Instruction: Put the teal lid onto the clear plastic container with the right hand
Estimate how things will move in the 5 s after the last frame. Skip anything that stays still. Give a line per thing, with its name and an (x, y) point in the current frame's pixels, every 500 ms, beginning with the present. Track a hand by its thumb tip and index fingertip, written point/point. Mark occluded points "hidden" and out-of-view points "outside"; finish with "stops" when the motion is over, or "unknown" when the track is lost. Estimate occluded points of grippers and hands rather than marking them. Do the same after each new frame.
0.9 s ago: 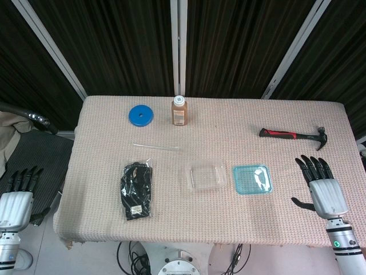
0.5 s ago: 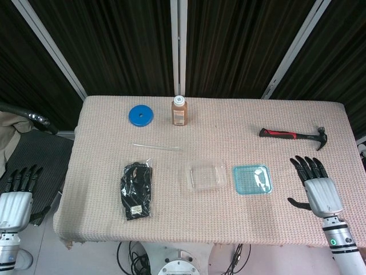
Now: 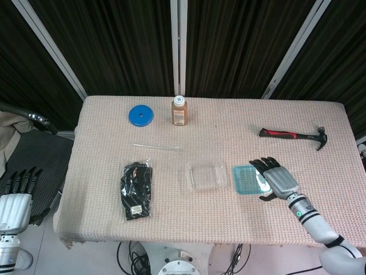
teal lid: (252, 179) (252, 179) (252, 179) (247, 176) (226, 174) (205, 174) (204, 176) (205, 175) (204, 175) stops
right hand: (260, 197)/(249, 162) (253, 195)/(242, 162) (253, 194)/(243, 162) (248, 192)/(238, 158) (230, 189)/(217, 154) (209, 188)/(195, 155) (205, 191)/(193, 157) (206, 190)/(195, 156) (206, 190)/(195, 156) (207, 191)/(194, 157) (220, 194)/(208, 158)

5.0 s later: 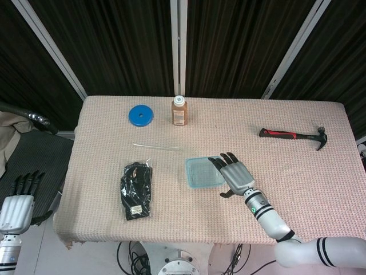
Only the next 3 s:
right hand: (220, 194)/(208, 158) (220, 192)/(208, 157) (220, 192)/(209, 157) (210, 195)/(194, 161) (203, 195)/(186, 163) (202, 196)/(185, 164) (208, 210)/(187, 178)

